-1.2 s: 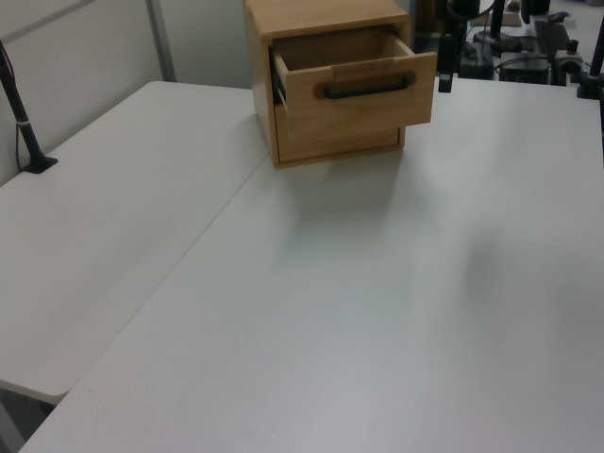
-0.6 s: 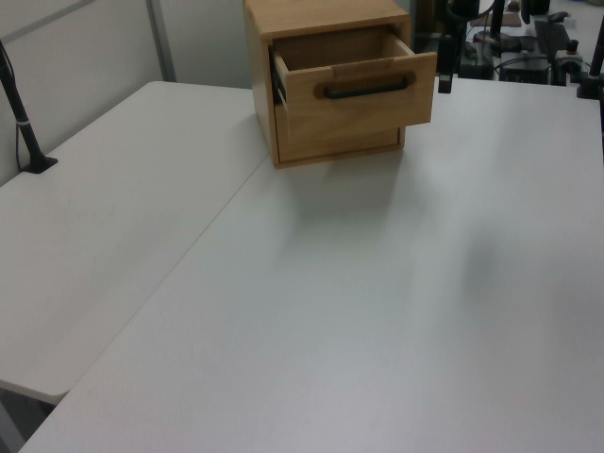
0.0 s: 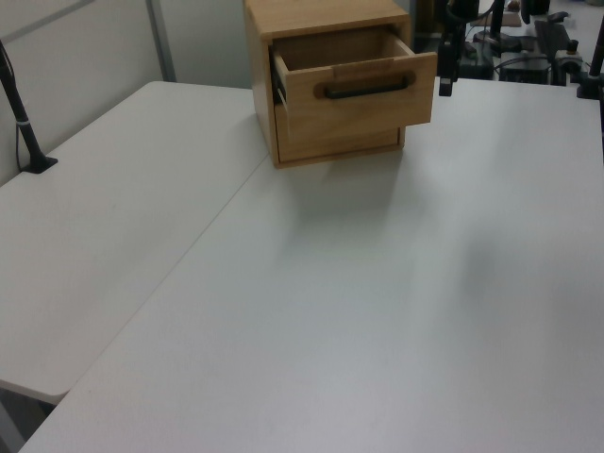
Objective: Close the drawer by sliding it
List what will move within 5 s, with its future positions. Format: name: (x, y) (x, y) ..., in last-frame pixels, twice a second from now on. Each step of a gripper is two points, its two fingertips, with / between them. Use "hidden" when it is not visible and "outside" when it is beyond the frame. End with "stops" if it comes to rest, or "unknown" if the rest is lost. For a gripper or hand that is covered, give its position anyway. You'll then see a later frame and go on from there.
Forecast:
wooden drawer with black handle: (351, 83) (351, 83) (351, 83) (349, 81) (345, 75) (339, 65) (336, 59) stops
gripper: (451, 82)/(444, 96) (443, 100)/(443, 100) (395, 125)/(394, 125) (370, 124)/(370, 124) (371, 103)/(371, 103) (362, 83)/(362, 83) (360, 72)/(360, 72) (359, 71)/(358, 71) (357, 78)/(356, 78) (371, 111)/(371, 112) (436, 102)/(436, 103)

